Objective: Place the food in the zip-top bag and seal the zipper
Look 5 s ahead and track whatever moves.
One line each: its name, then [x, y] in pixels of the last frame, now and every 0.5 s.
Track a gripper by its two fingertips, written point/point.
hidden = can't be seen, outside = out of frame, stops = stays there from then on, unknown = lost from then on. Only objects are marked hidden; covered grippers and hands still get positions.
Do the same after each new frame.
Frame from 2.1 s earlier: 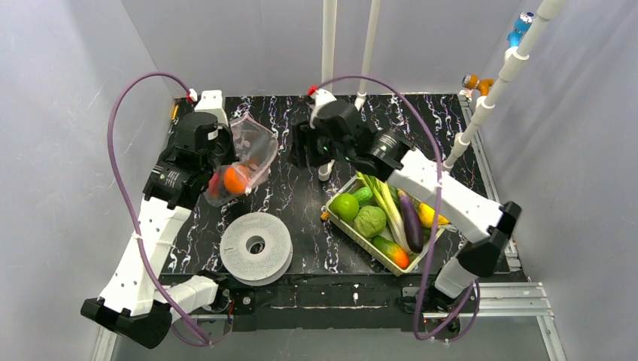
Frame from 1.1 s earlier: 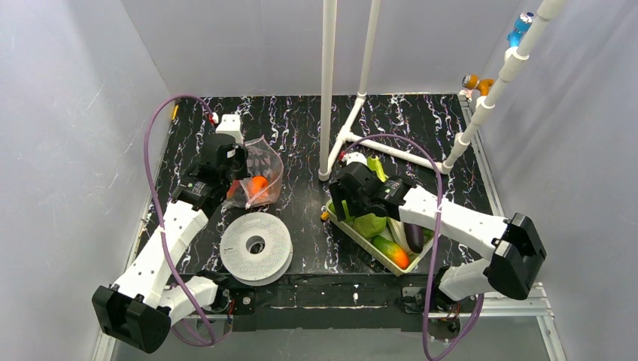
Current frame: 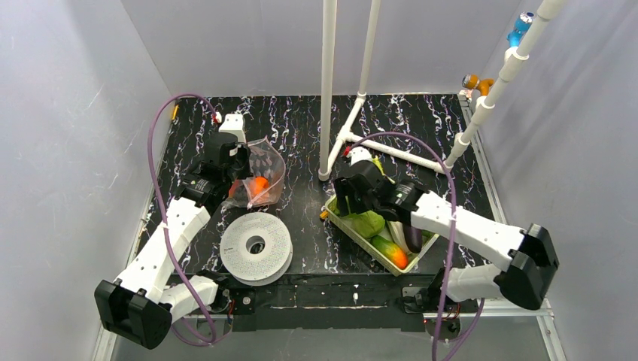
green apple: [344, 205] [332, 189] [291, 164] [271, 158] [269, 165] [271, 177] stops
pale green cabbage: [369, 221] [369, 221] [369, 221] [369, 221] [369, 221] [369, 221] [369, 221] [368, 221] [367, 221] [362, 219] [338, 207]
robot's right gripper: [339, 204]/[361, 197] [325, 193]/[347, 187] [283, 163]/[304, 158] [262, 158]/[283, 155] [259, 156]/[286, 153] [284, 170]/[311, 166] [335, 202]/[363, 198] [360, 208]/[389, 214] [353, 214]/[380, 226] [367, 214]/[378, 219] [372, 203]/[380, 206]

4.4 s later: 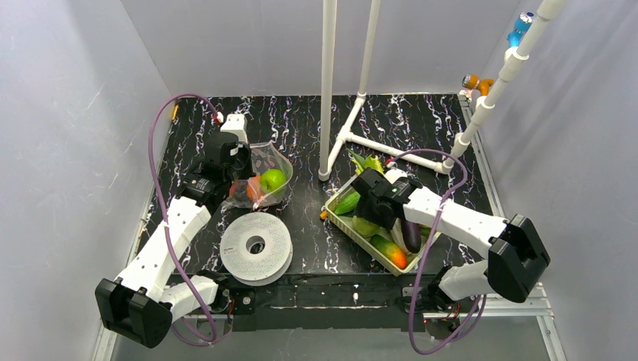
clear zip-top bag: [257, 178] [257, 178] [257, 178] [256, 178] [255, 179] [253, 179] [256, 181] [258, 182] [260, 182] [260, 182] [266, 160]
green apple: [273, 180] [273, 180] [273, 180] [270, 182] [269, 182] hidden hidden hidden hidden hidden [293, 158]
pale green cabbage: [367, 221] [342, 209] [318, 197] [282, 178] [268, 170] [266, 166] [271, 171] [275, 178] [276, 182] [275, 182] [266, 162]
orange fruit: [255, 187] [255, 187] [255, 187] [254, 189] [254, 190] [250, 190] [252, 194] [250, 196] [248, 196] [246, 196] [285, 174]
robot's left gripper: [250, 159]/[250, 159] [250, 159]/[250, 159] [251, 159]/[251, 159] [250, 159]/[250, 159] [256, 160]/[256, 160] [258, 161]/[258, 161] [253, 159]/[253, 159] [252, 159]/[252, 159] [254, 161]/[254, 161] [253, 162]/[253, 162] [239, 144]/[239, 144]
robot's right gripper: [361, 214]/[379, 222] [376, 207]/[383, 210] [321, 196]/[329, 195] [273, 175]/[282, 172] [264, 170]/[275, 169] [253, 159]/[269, 159] [266, 168]/[290, 168] [281, 170]/[305, 171] [293, 177]/[304, 178] [292, 180]/[295, 180] [271, 124]/[271, 124]

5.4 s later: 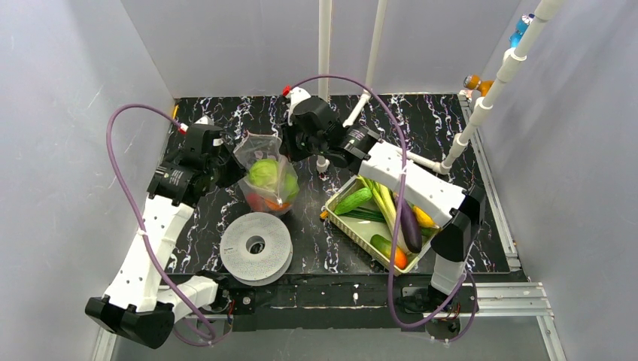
clear zip-top bag: [266, 175] [276, 166] [272, 174] stops
green apple: [285, 184] [300, 173] [283, 190] [279, 185] stops
green cucumber: [353, 200] [353, 200] [353, 200] [353, 200] [353, 200] [353, 200] [353, 200] [353, 201] [353, 202] [355, 196] [308, 152]
orange fruit: [277, 198] [306, 179] [288, 201] [284, 199] stops
red fruit: [258, 199] hidden [274, 203] stops
robot's left gripper: [247, 170]/[247, 170] [246, 177]/[246, 177] [248, 169]/[248, 169] [247, 160]/[247, 160] [252, 151]/[252, 151] [258, 159]/[258, 159] [258, 159]/[258, 159] [258, 158]/[258, 158] [259, 158]/[259, 158] [253, 157]/[253, 157] [252, 157]/[252, 157]
robot's right gripper: [281, 149]/[281, 149] [283, 138]/[283, 138] [287, 139]/[287, 139] [279, 139]/[300, 131] [347, 177]/[378, 173] [387, 208]/[418, 213] [357, 193]/[384, 201] [350, 188]/[368, 202] [354, 194]/[363, 202] [359, 186]/[370, 193] [311, 146]/[325, 143]

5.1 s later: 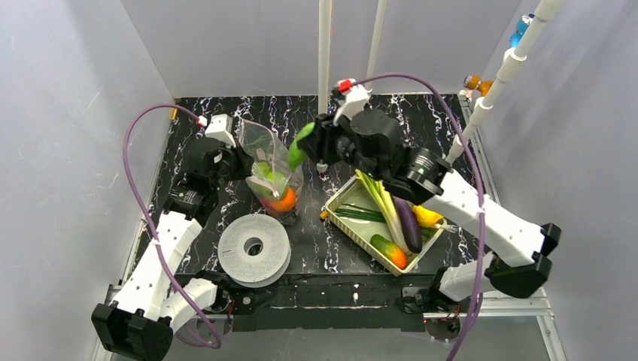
green cucumber: [301, 146] [290, 155] [279, 164] [271, 170] [273, 171] stops
purple eggplant: [410, 221] hidden hidden hidden hidden [410, 221] [410, 221] [409, 223] [393, 207] [297, 154] [259, 126]
robot's right gripper: [301, 141]/[315, 137] [257, 130]/[271, 122] [256, 140]/[281, 120] [264, 145]/[292, 124] [344, 160]/[380, 150] [397, 212]/[430, 218] [397, 227]/[426, 234] [402, 233]/[420, 238] [384, 222]/[402, 226] [293, 176]/[309, 176] [255, 147]/[271, 148]

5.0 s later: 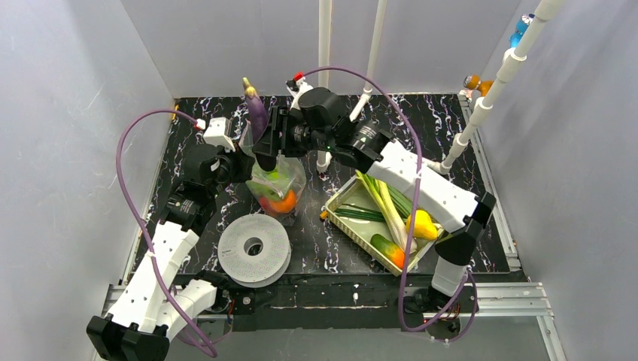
purple eggplant: [259, 126] [258, 130] [269, 153] [271, 154] [273, 156] stops
robot's right gripper: [255, 148]/[271, 148] [257, 149]/[274, 148] [262, 153]/[288, 144] [276, 162]/[298, 153] [285, 149]/[312, 144] [280, 149]/[280, 149] [293, 143]/[317, 138] [372, 184]/[402, 185] [410, 199]/[441, 211] [409, 211]/[439, 222] [407, 207]/[438, 217]

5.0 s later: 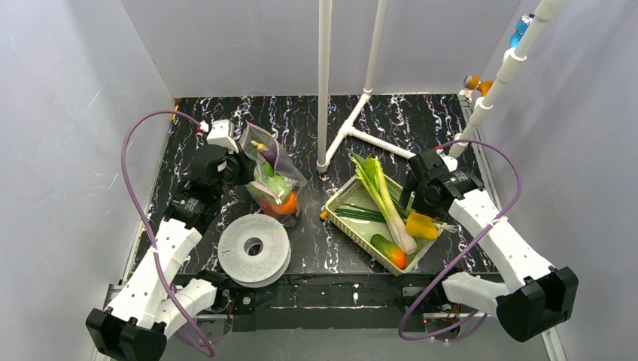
pale green cabbage: [261, 182] [261, 187] [262, 187] [262, 187] [262, 187] [261, 188] [260, 189] [259, 190] [258, 192] stops
yellow pear: [422, 225] [422, 226] [422, 227] [405, 218] [350, 185] [284, 158] [258, 153] [262, 163] [273, 177] stops
robot's left gripper: [255, 161]/[255, 161] [259, 176]/[259, 176] [267, 180]/[267, 180] [268, 183]/[268, 183] [268, 184]/[268, 184] [265, 179]/[265, 179] [262, 180]/[262, 180] [258, 183]/[258, 183] stops
robot's right gripper: [407, 207]/[438, 217] [406, 215]/[437, 224] [411, 217]/[437, 222] [407, 212]/[426, 214] [348, 177]/[365, 176] [272, 147]/[284, 146] [250, 144]/[262, 147] [251, 147]/[266, 147] [243, 153]/[268, 145] [296, 187]/[316, 167] [282, 203]/[294, 186]

